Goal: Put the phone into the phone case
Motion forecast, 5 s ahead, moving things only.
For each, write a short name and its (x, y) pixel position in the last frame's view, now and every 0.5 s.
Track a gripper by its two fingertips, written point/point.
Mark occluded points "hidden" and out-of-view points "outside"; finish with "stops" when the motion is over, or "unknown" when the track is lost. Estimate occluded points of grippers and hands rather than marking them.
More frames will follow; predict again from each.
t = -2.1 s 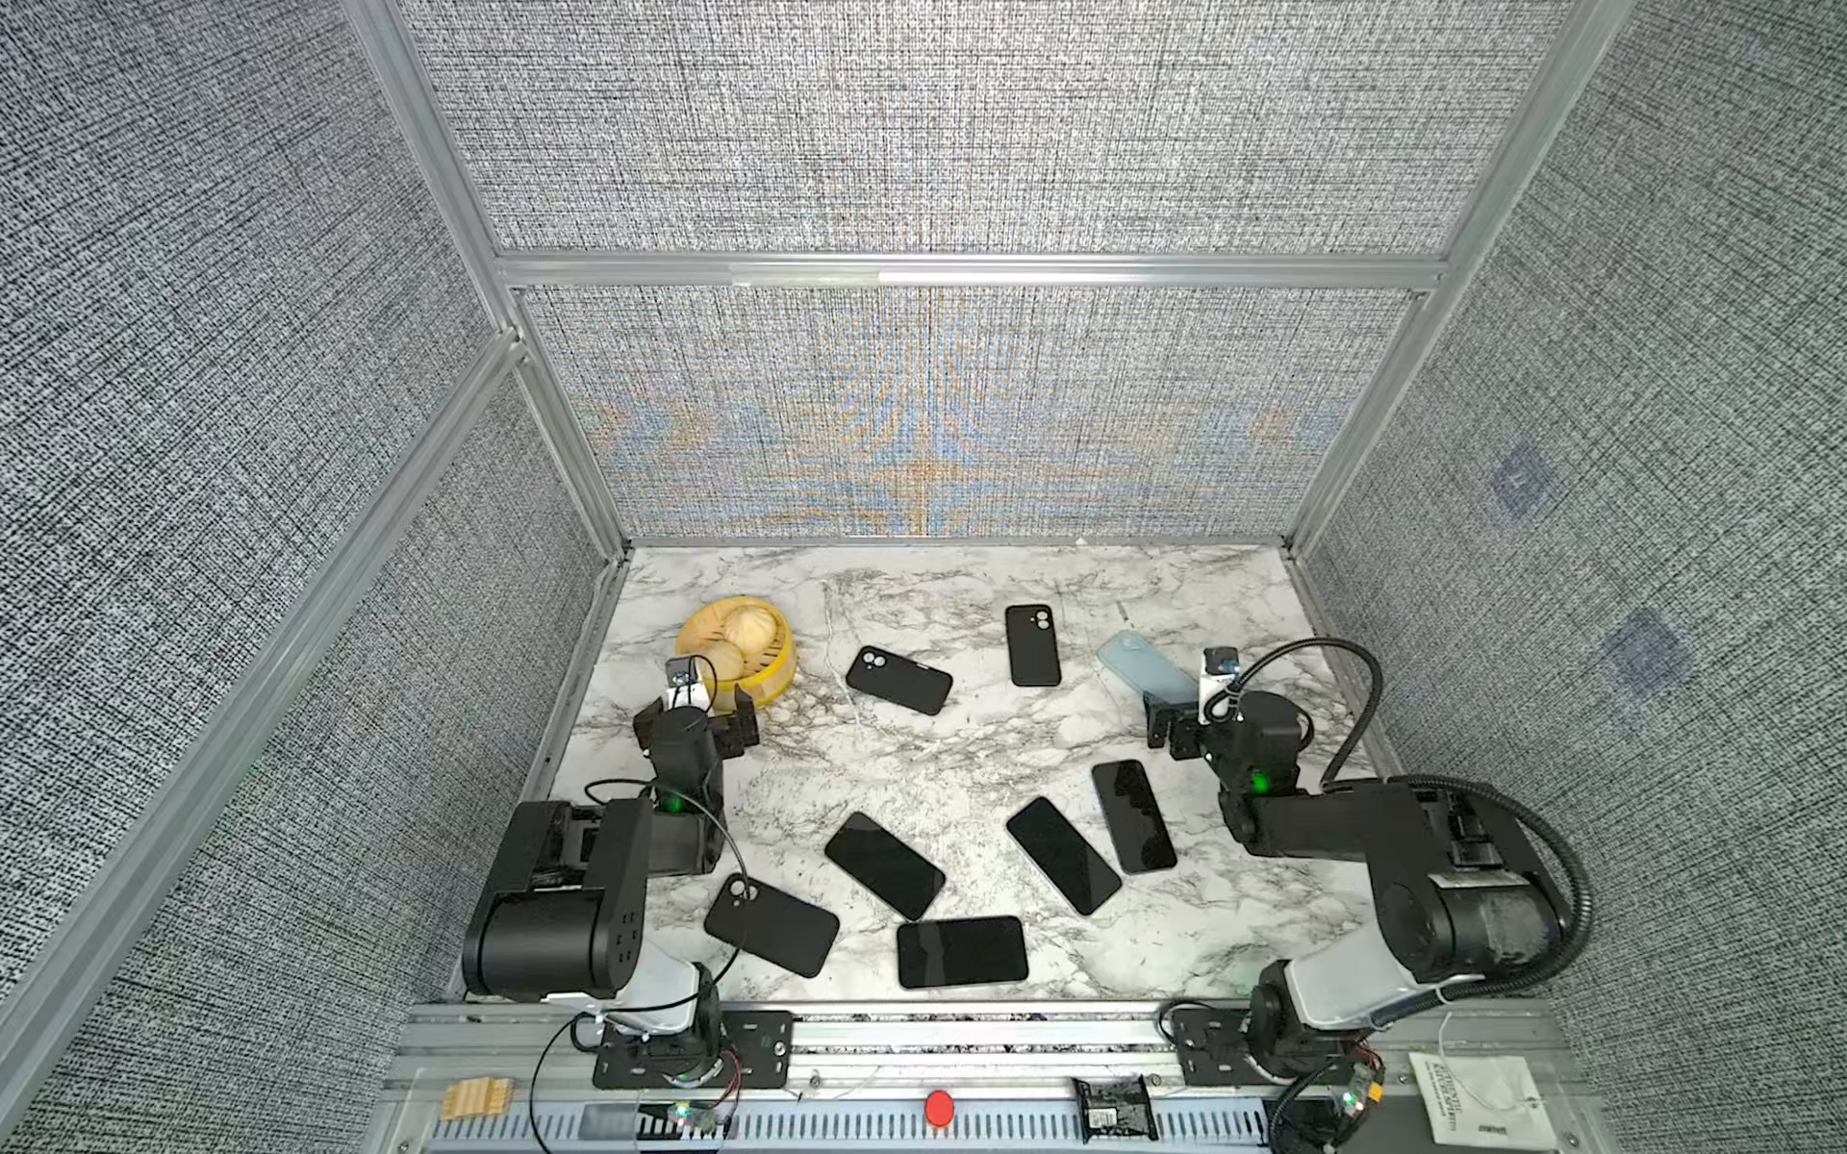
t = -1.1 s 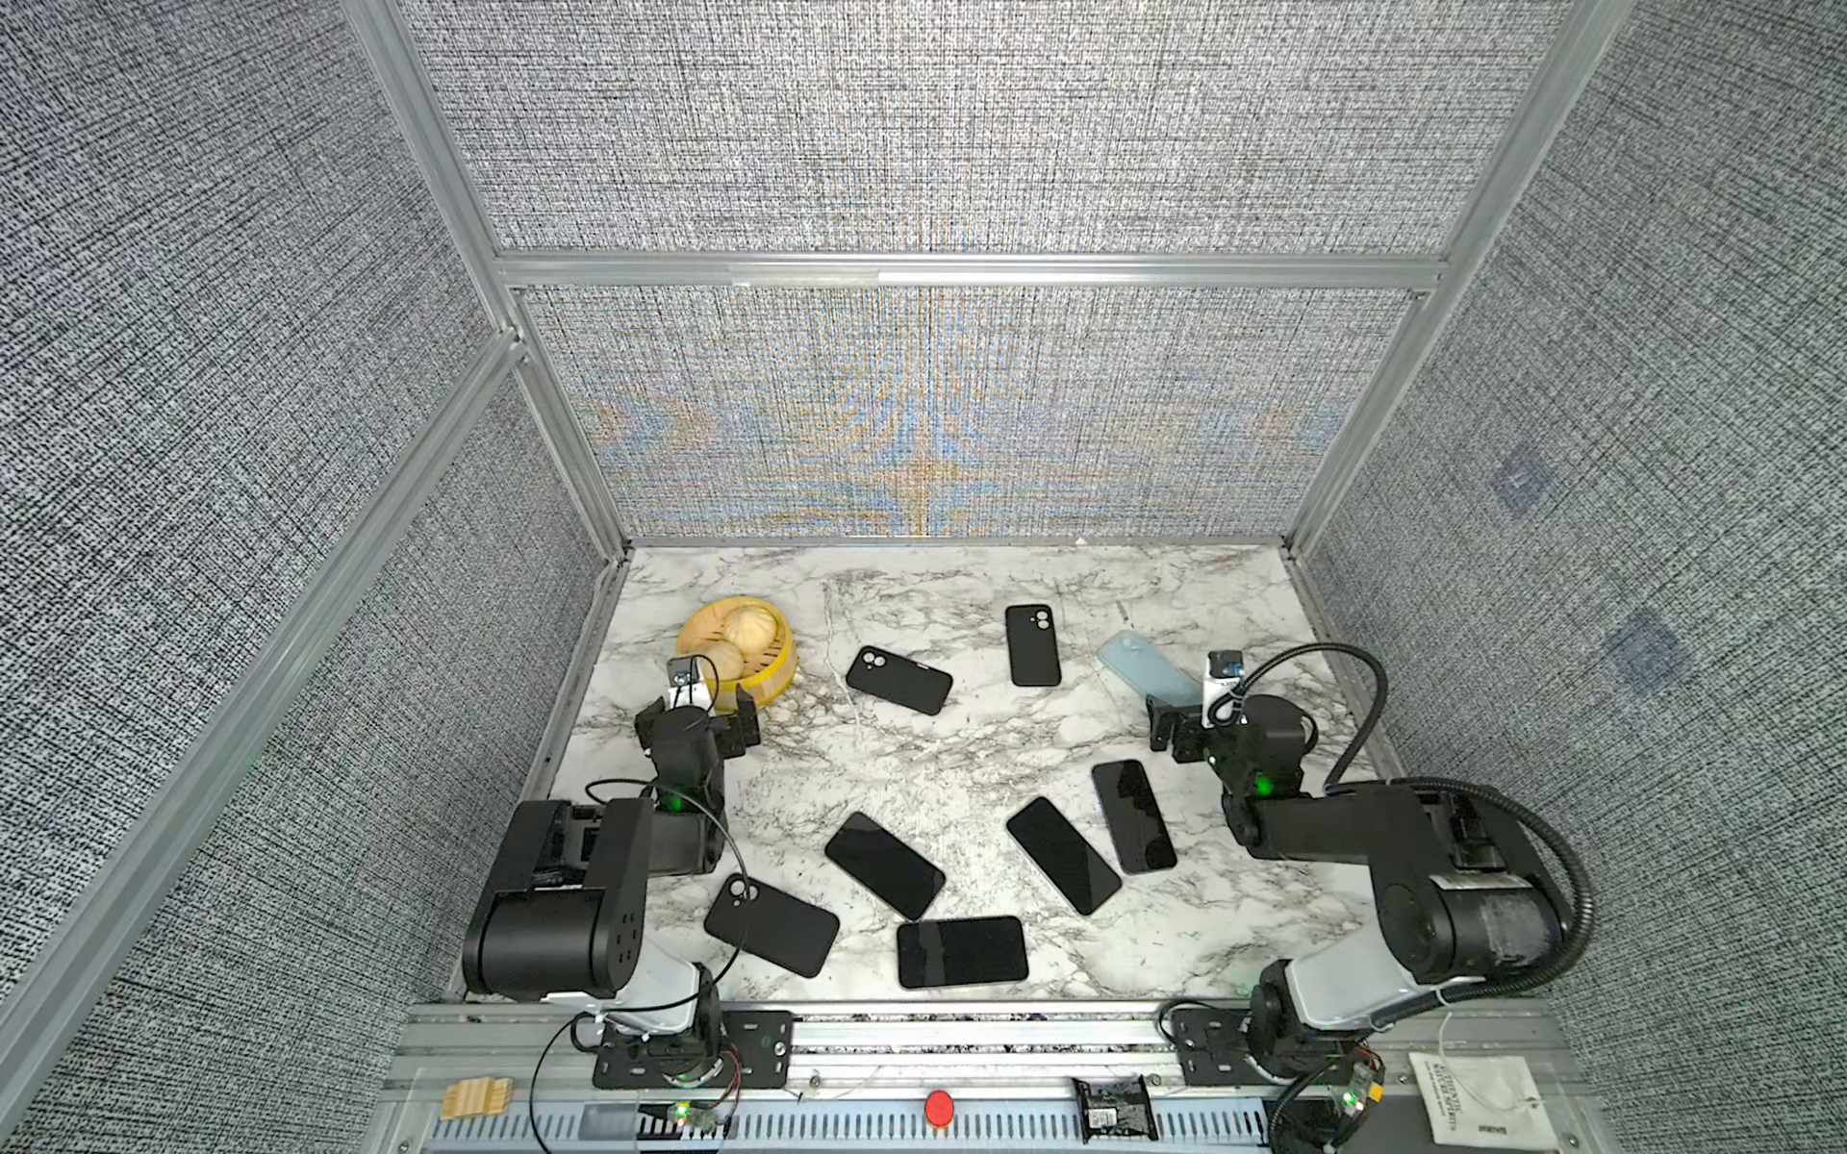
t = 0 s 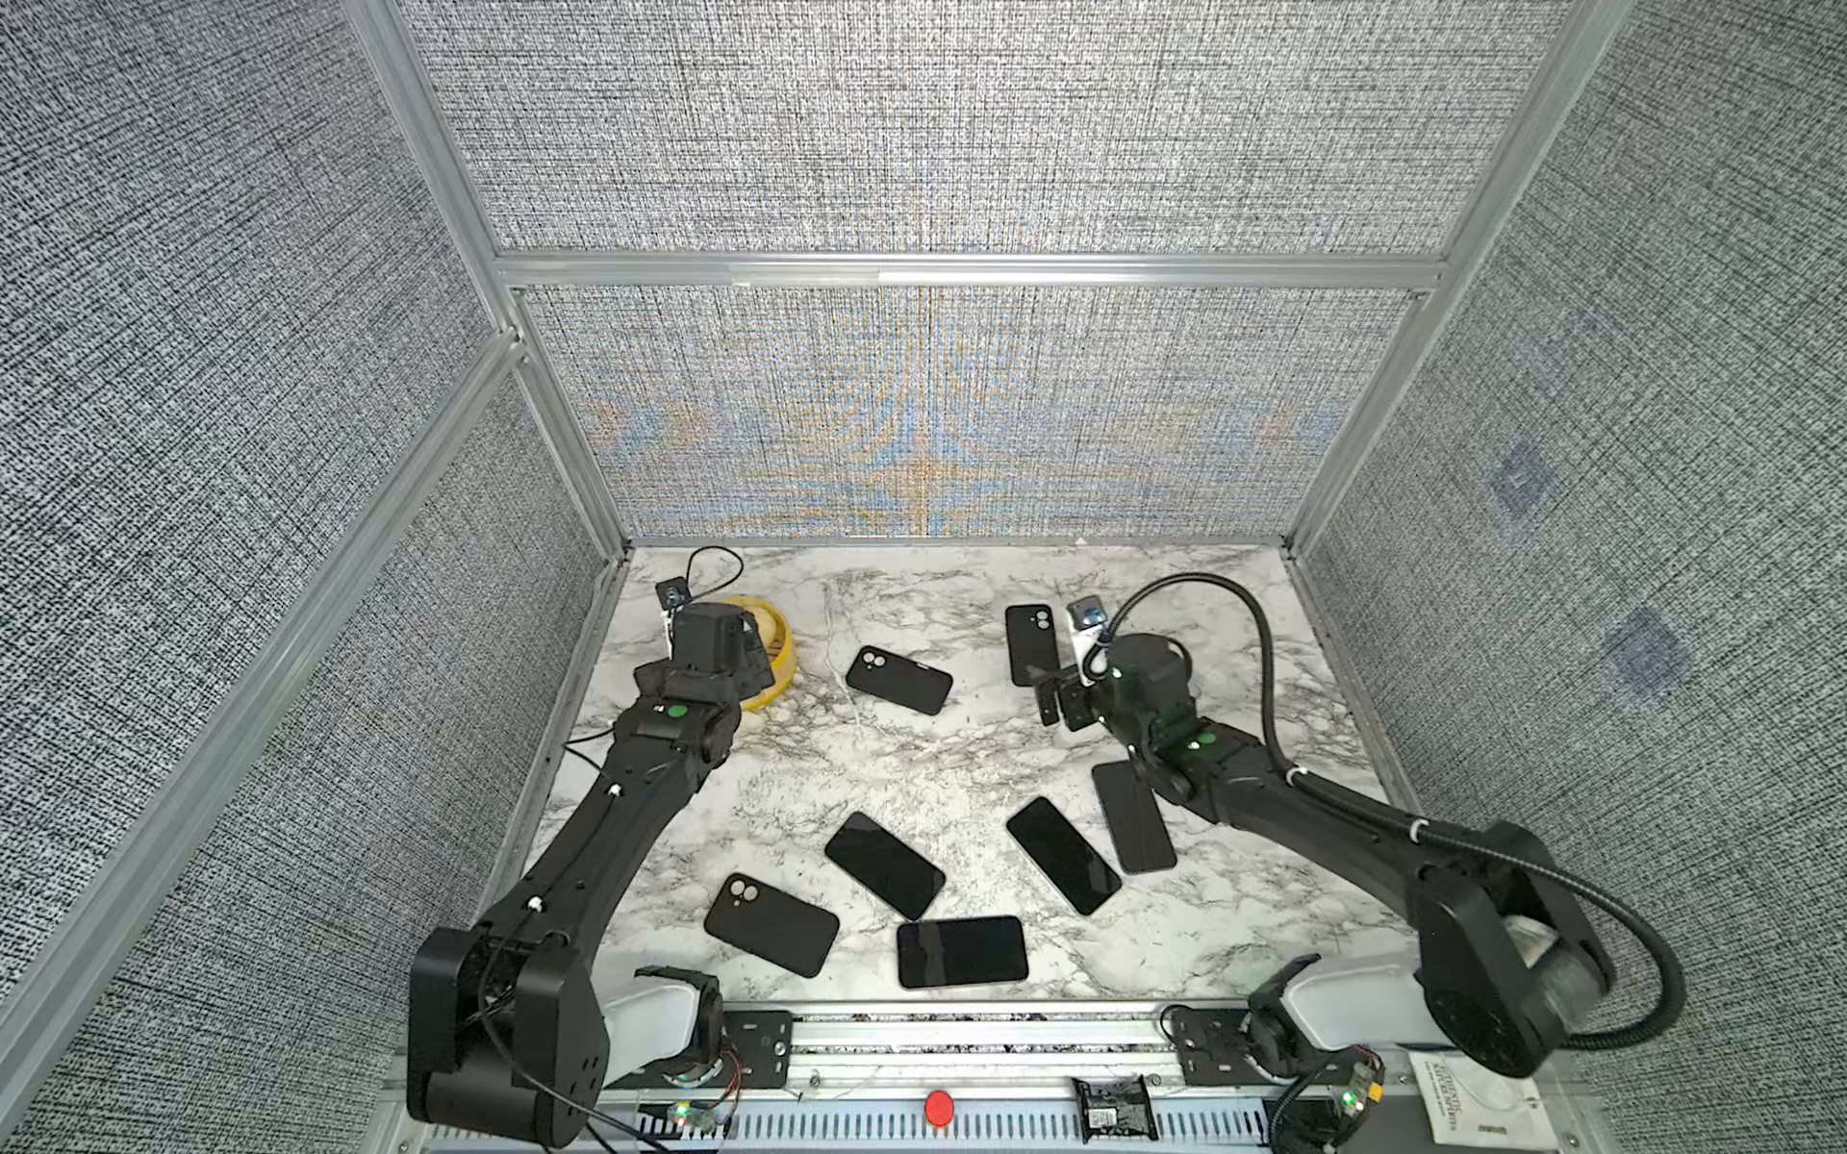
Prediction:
black smartphone: (883, 865) (883, 865) (883, 865) (883, 865) (883, 865) (883, 865) (883, 865) (883, 868) (883, 874) (895, 857) (918, 819)
robot's left gripper: (666, 670)/(737, 645) (749, 685)/(820, 671) (782, 694)/(849, 680) (784, 702)/(847, 685) (804, 721)/(863, 704) (830, 723)/(888, 707) (816, 758)/(875, 740) (776, 785)/(833, 754) (761, 803)/(816, 764) (764, 788)/(817, 750) (772, 792)/(825, 755)
robot's right gripper: (1034, 667)/(1100, 641) (960, 699)/(1015, 667) (947, 726)/(997, 690) (935, 733)/(981, 694) (965, 769)/(1013, 731) (1002, 766)/(1058, 736) (933, 835)/(975, 787) (875, 895)/(911, 836) (878, 902)/(914, 843) (883, 872)/(919, 825) (903, 833)/(937, 790)

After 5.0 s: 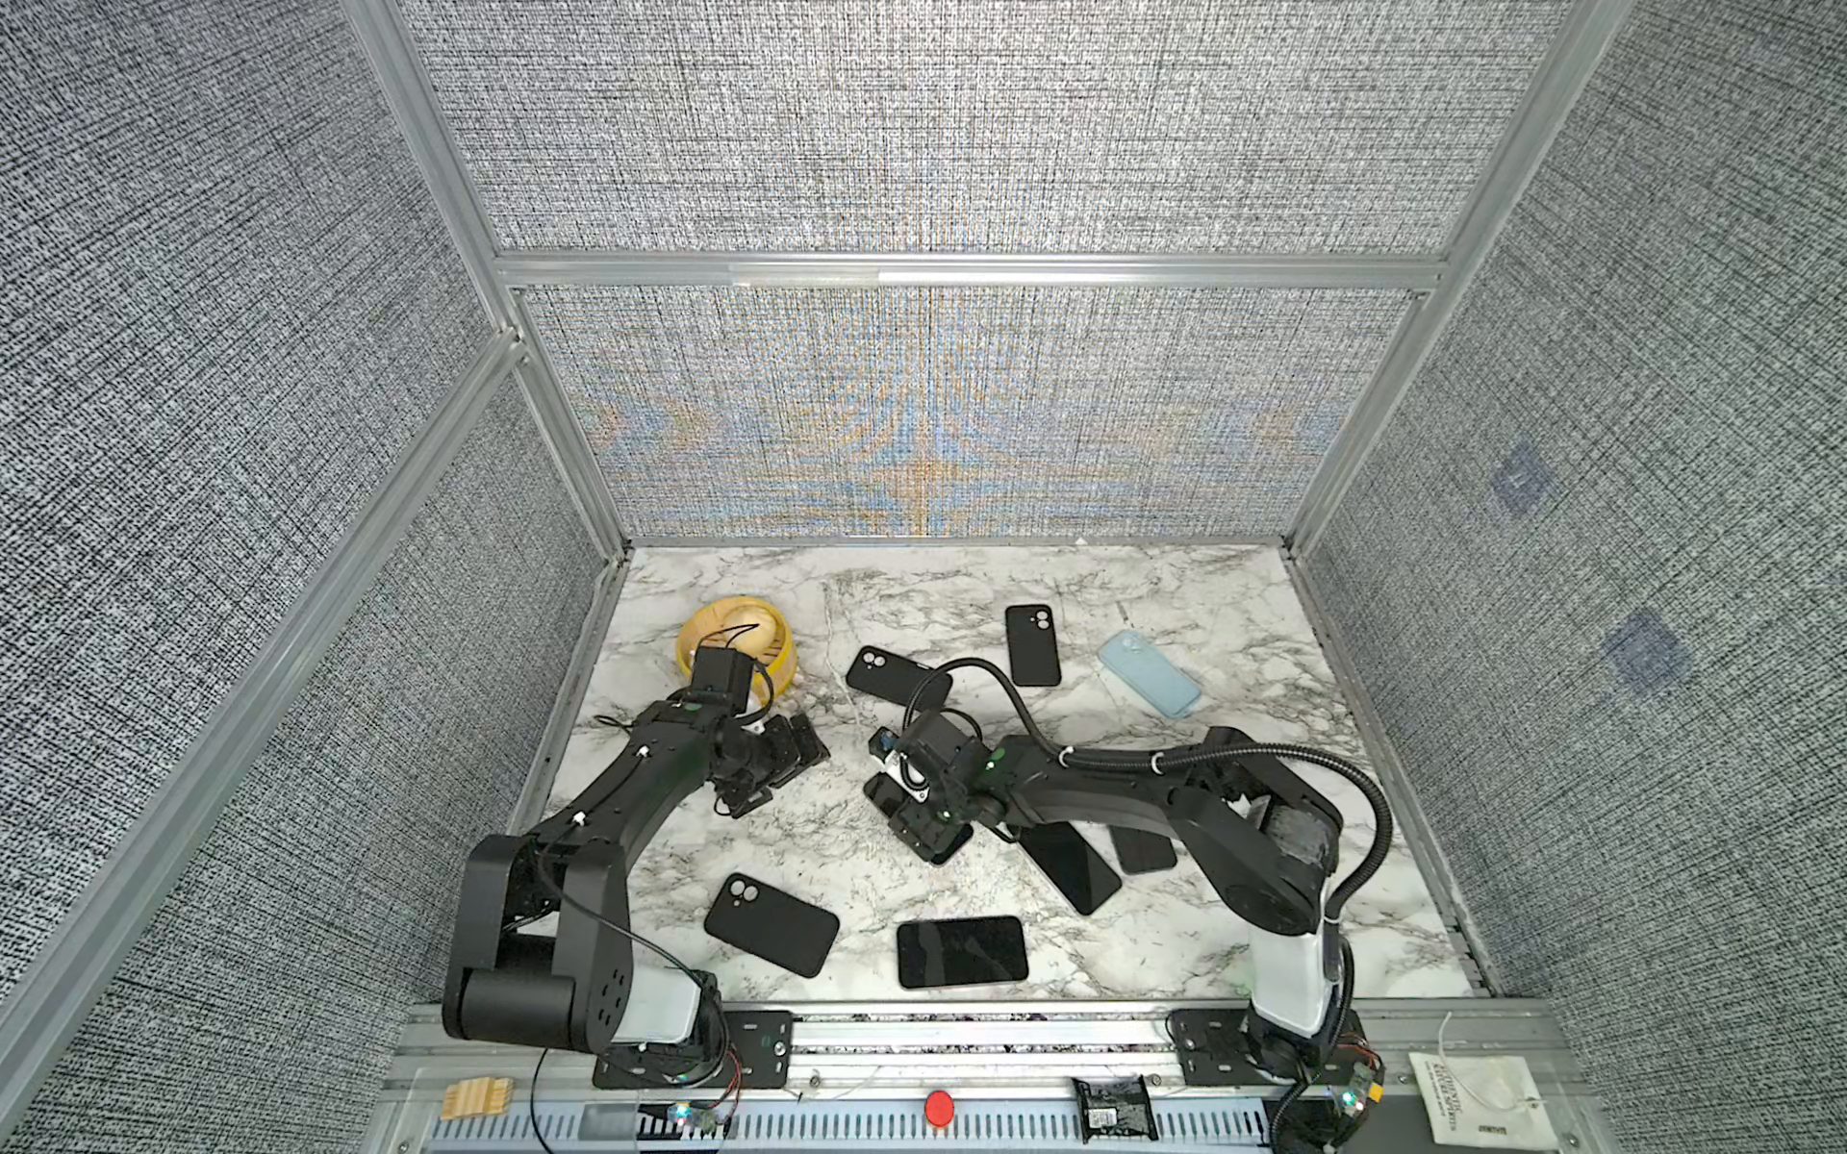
black smartphone: (918, 819) (918, 818) (918, 815) (919, 809) (921, 801) (921, 799) (919, 797) (919, 793) (917, 752) (920, 708) (931, 690)
robot's left gripper: (772, 792)/(825, 755) (778, 789)/(830, 752) (786, 792)/(836, 755) (805, 803)/(850, 765) (851, 789)/(879, 760) (865, 788)/(878, 774) (871, 781)/(875, 777) (874, 767)/(876, 765) (871, 729)/(873, 727) (872, 691)/(873, 689) (893, 674)/(893, 671)
robot's right gripper: (903, 833)/(937, 790) (917, 847)/(958, 798) (910, 839)/(945, 799) (912, 831)/(944, 795) (912, 825)/(942, 792) (909, 824)/(940, 791) (907, 822)/(938, 790) (914, 836)/(951, 796) (951, 781)/(999, 748) (994, 741)/(1031, 758) (975, 701)/(986, 723)

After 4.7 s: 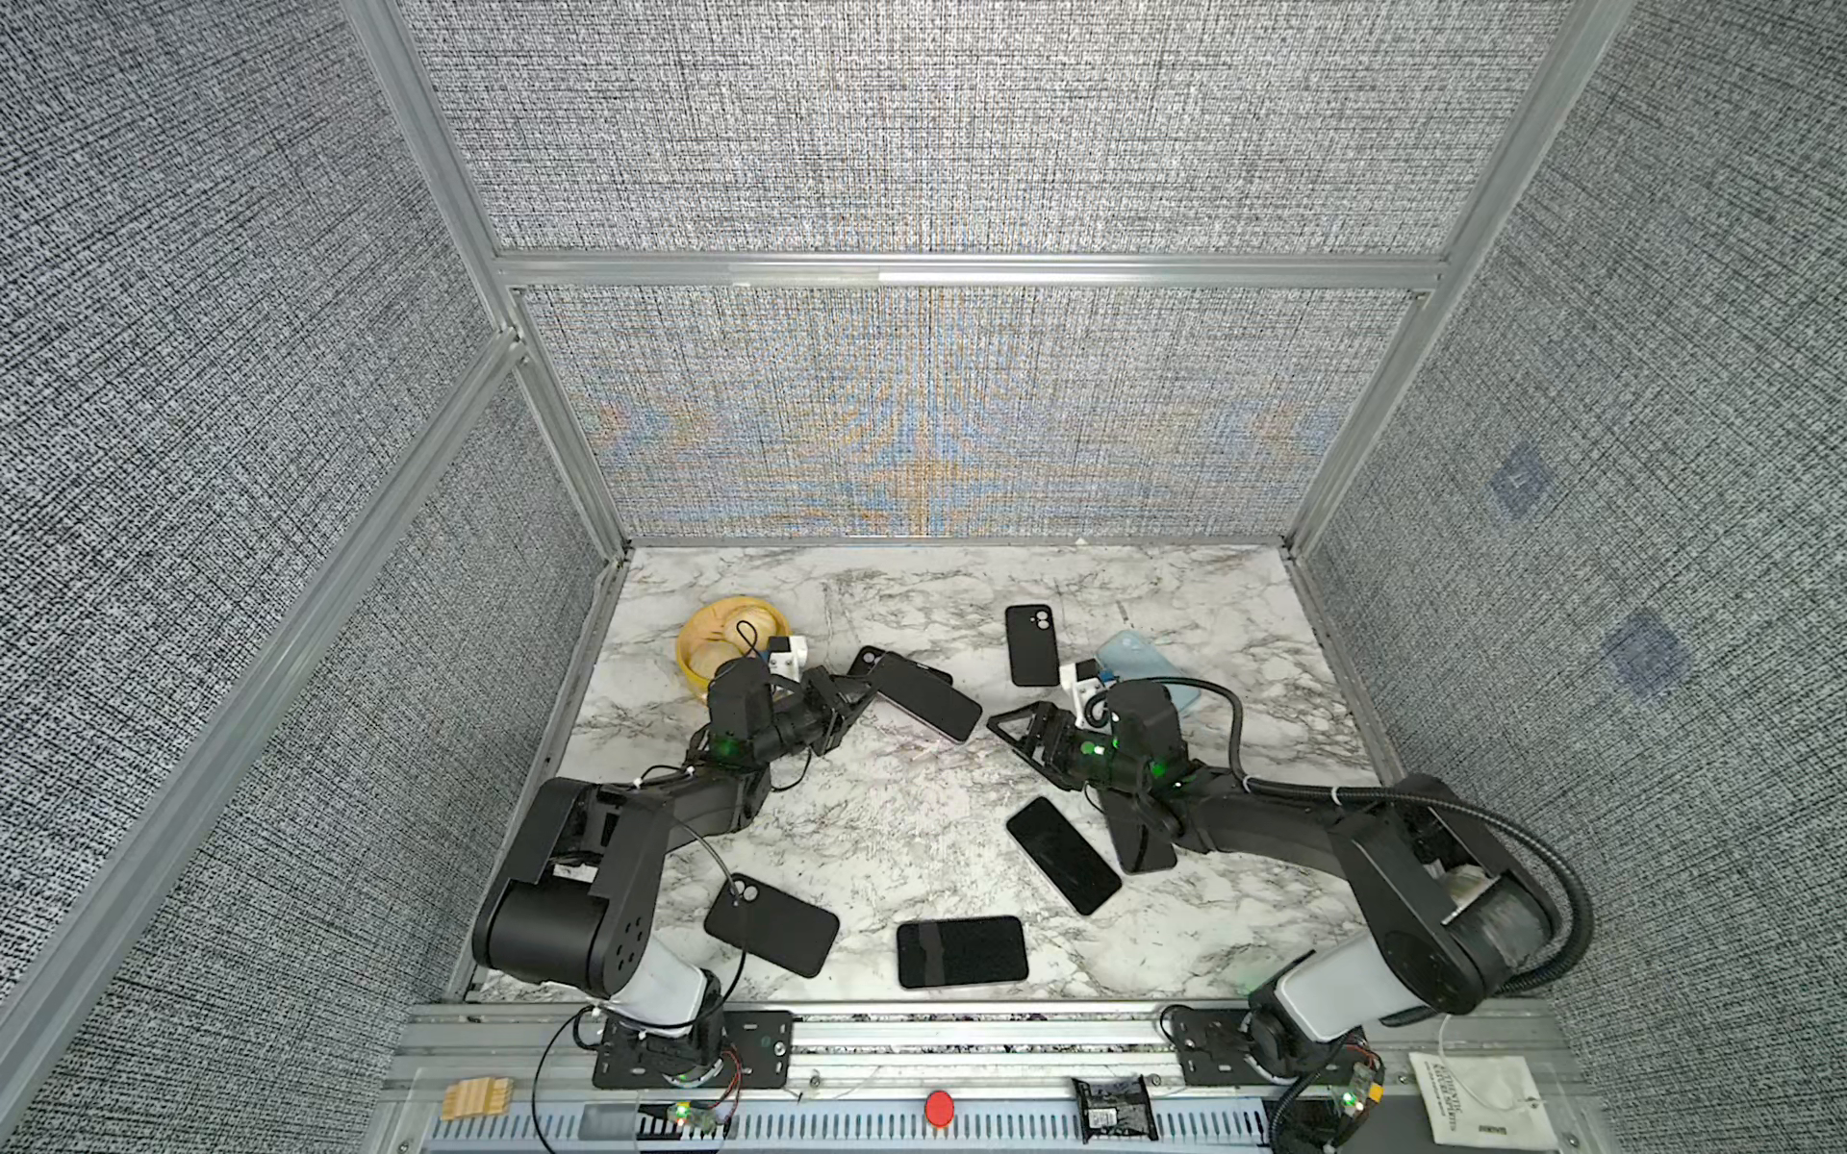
black smartphone: (923, 695) (936, 686) (946, 680) (954, 679) (968, 684) (969, 696) (975, 701) stops
black phone case: (897, 681) (897, 681) (897, 681) (897, 681) (897, 681) (897, 681) (897, 681) (900, 677) (901, 675) (892, 693) (899, 722)
robot's left gripper: (878, 684)/(879, 682) (893, 671)/(894, 668) (894, 675)/(895, 673) (893, 687)/(897, 675) (849, 692)/(888, 662) (824, 673)/(874, 661) (839, 656)/(877, 650) (844, 659)/(862, 659) (853, 663)/(853, 663) (839, 685)/(839, 685) (838, 733)/(838, 733)
robot's right gripper: (990, 722)/(1013, 744) (973, 697)/(978, 713) (981, 697)/(983, 703) (985, 692)/(985, 694) (1006, 691)/(1007, 693) (1007, 704)/(1009, 705) stops

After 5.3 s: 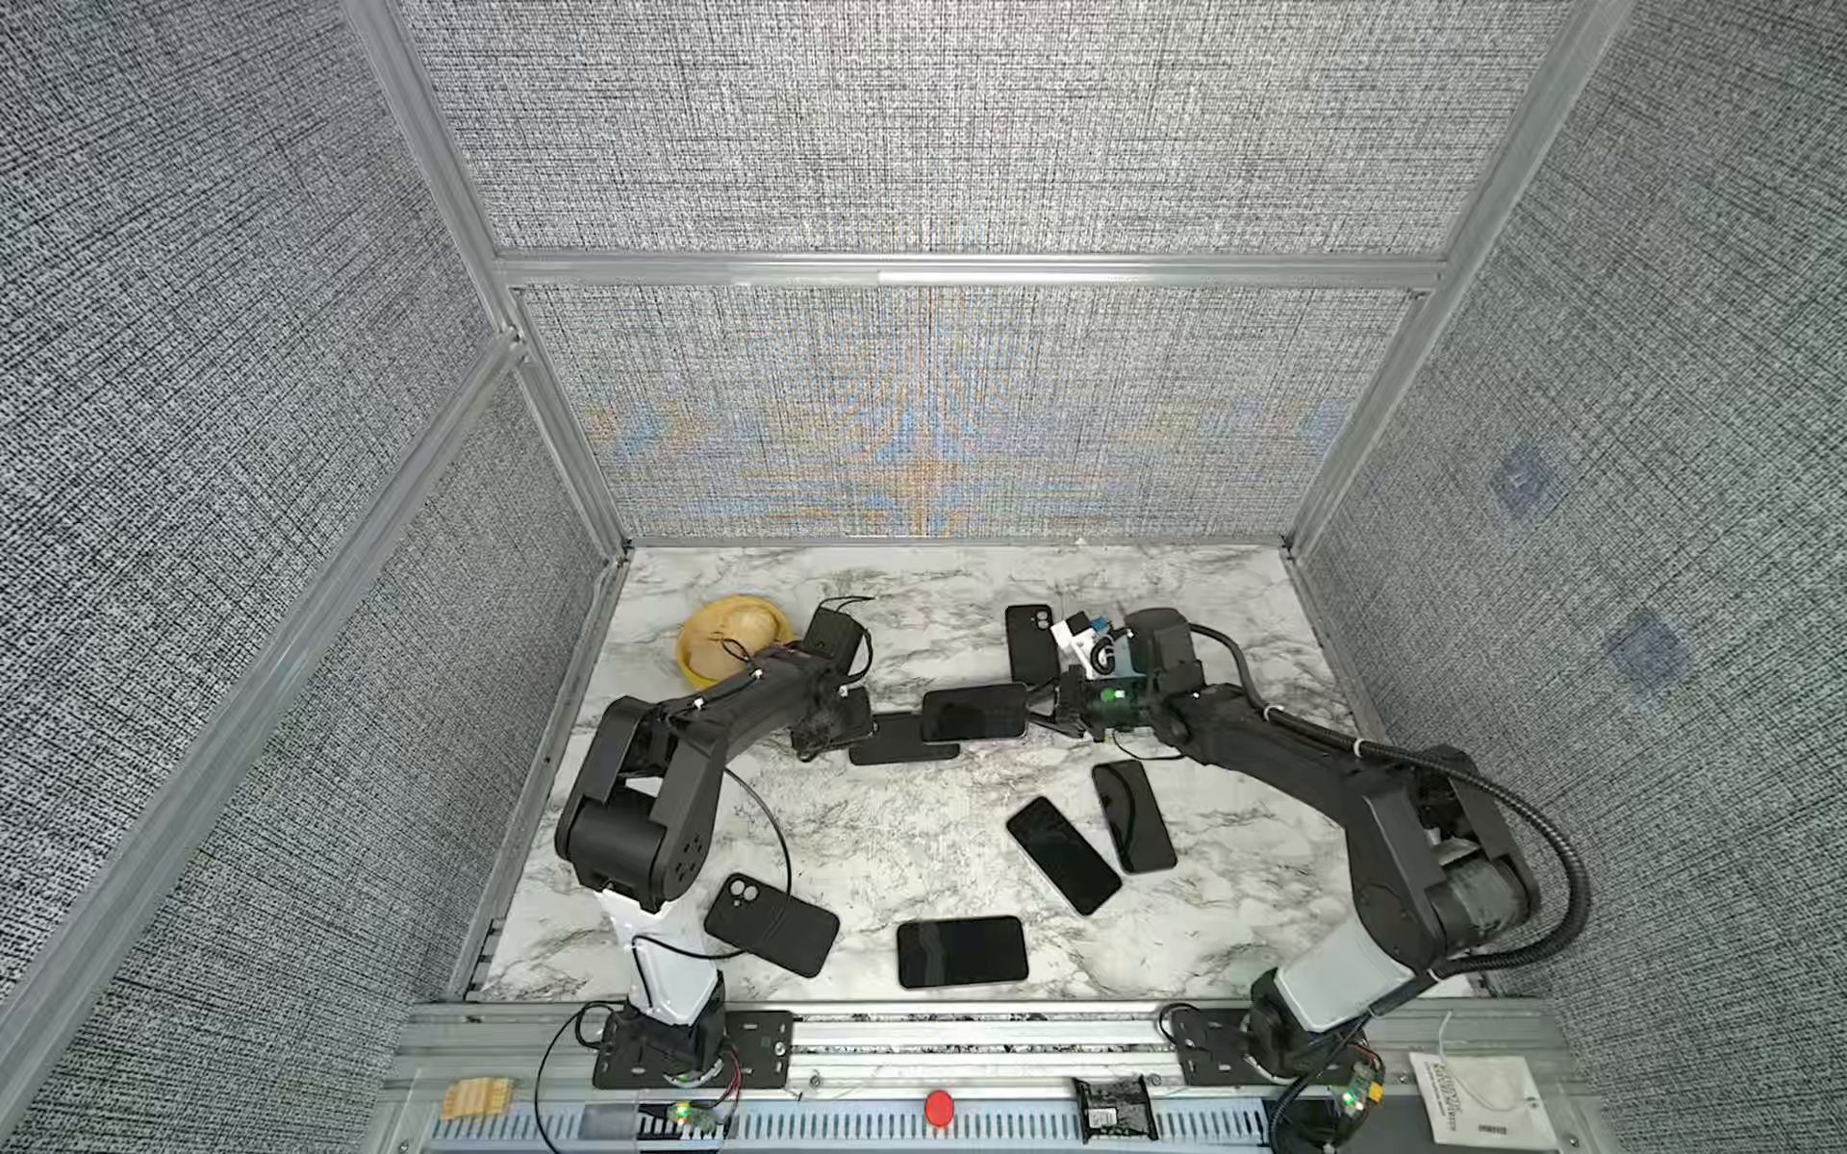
black smartphone: (973, 713) (972, 720) (964, 720) (944, 718) (924, 733) (919, 739) (915, 739) stops
robot's right gripper: (1010, 707)/(1012, 709) (1008, 716)/(1010, 717) (1002, 708)/(1004, 710) (982, 707)/(983, 708) (957, 722)/(959, 724) (954, 723)/(956, 725) (951, 725)/(953, 727) (946, 731)/(947, 733) stops

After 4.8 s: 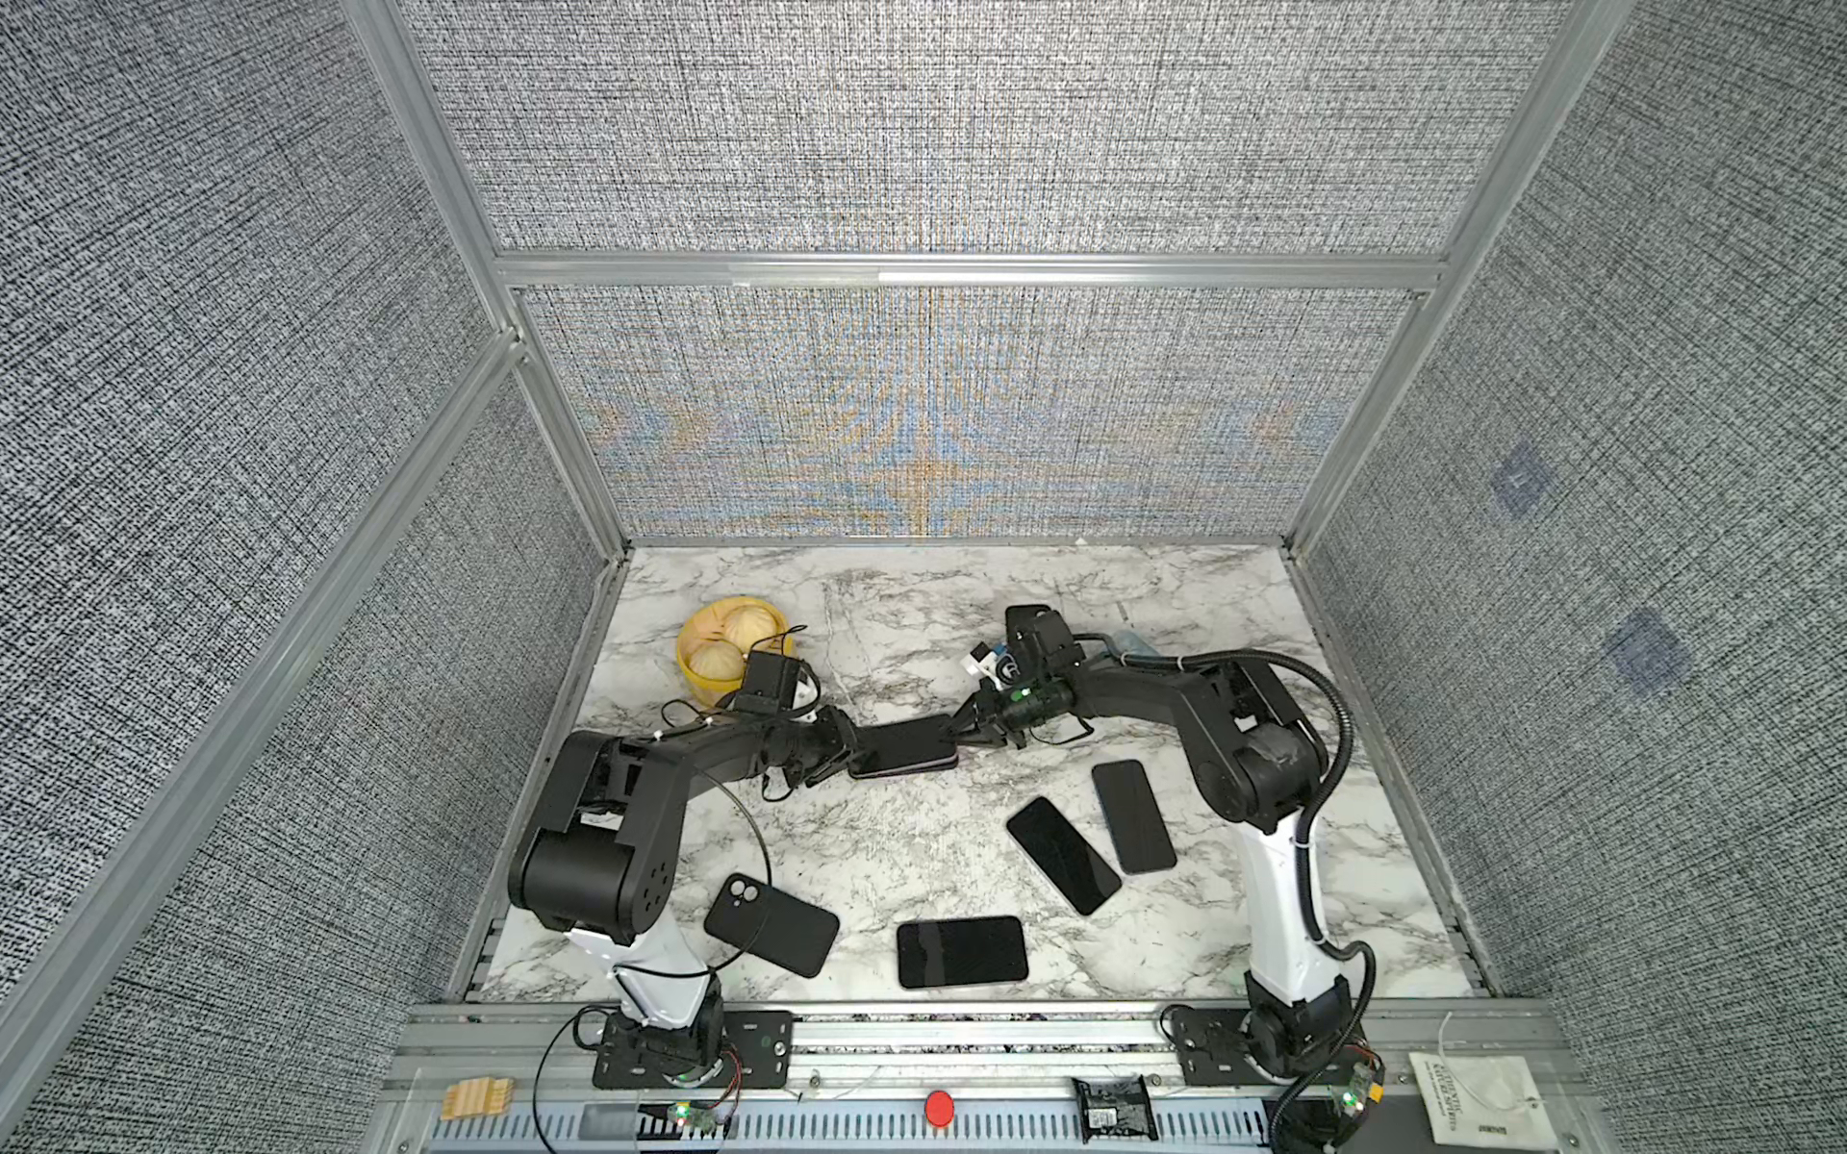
black smartphone: (903, 744) (904, 748) (907, 750) (913, 754) (924, 760) (939, 765) stops
black phone case: (903, 750) (904, 751) (907, 756) (913, 759) (924, 764) (939, 768) stops
robot's left gripper: (850, 762)/(872, 745) (849, 763)/(871, 746) (851, 770)/(874, 753) (851, 770)/(874, 754) (851, 771)/(874, 755) (852, 770)/(875, 754) (855, 767)/(877, 752) (855, 768)/(878, 752) (864, 774)/(887, 760) (889, 782)/(911, 769) (892, 778)/(912, 766)
robot's right gripper: (941, 741)/(942, 742) (939, 745)/(945, 749) (932, 743)/(954, 750) (932, 749)/(964, 750) (936, 755)/(974, 750) (946, 758)/(988, 749) (944, 766)/(1003, 746) (948, 763)/(1006, 736) (953, 752)/(1011, 728) (980, 750)/(1010, 740) (983, 751)/(1002, 745)

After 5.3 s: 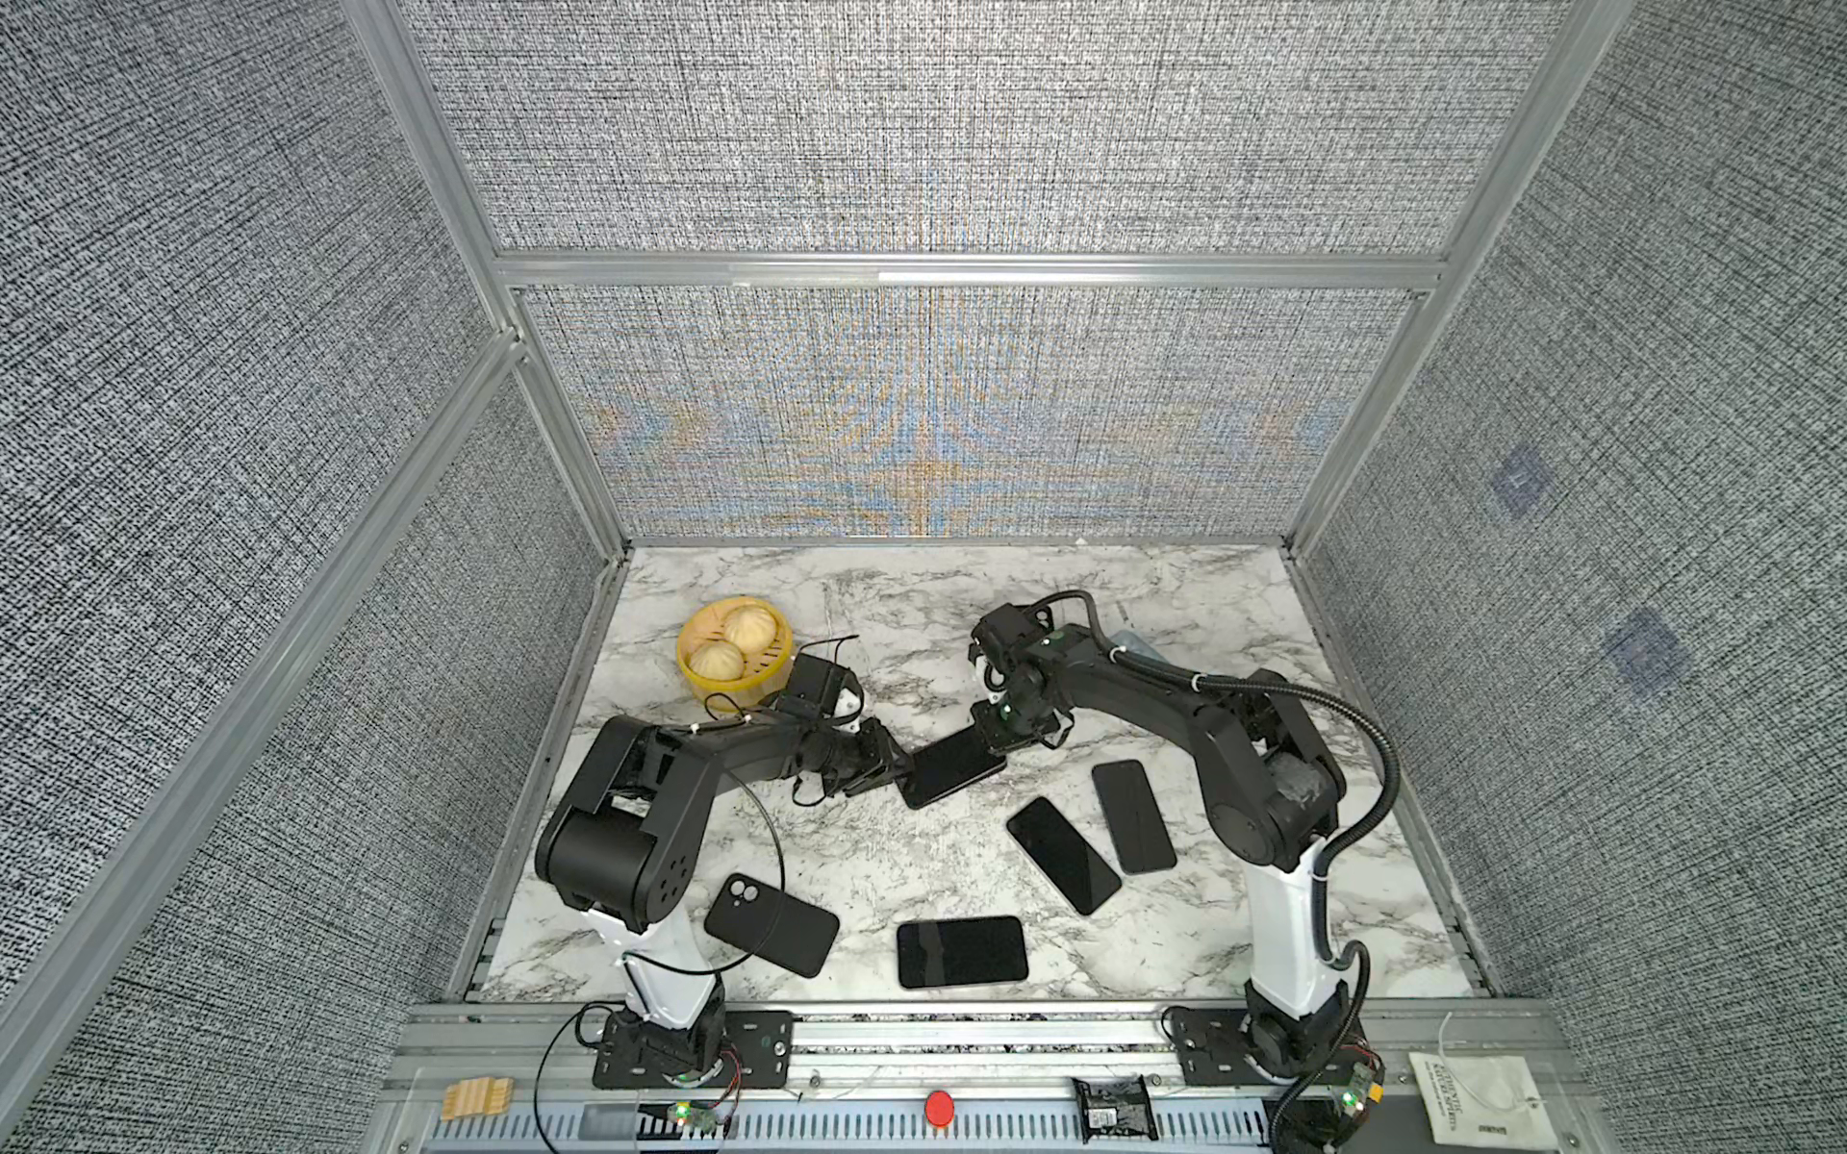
robot's right gripper: (986, 751)/(998, 748) (989, 751)/(995, 750) (989, 748)/(994, 747) (984, 728)/(997, 725) (994, 761)/(1011, 757) (994, 764)/(1001, 763) (997, 770)/(1000, 770) (996, 772)/(1000, 771) (991, 751)/(1002, 749) (983, 765)/(998, 763) (969, 798)/(985, 795)

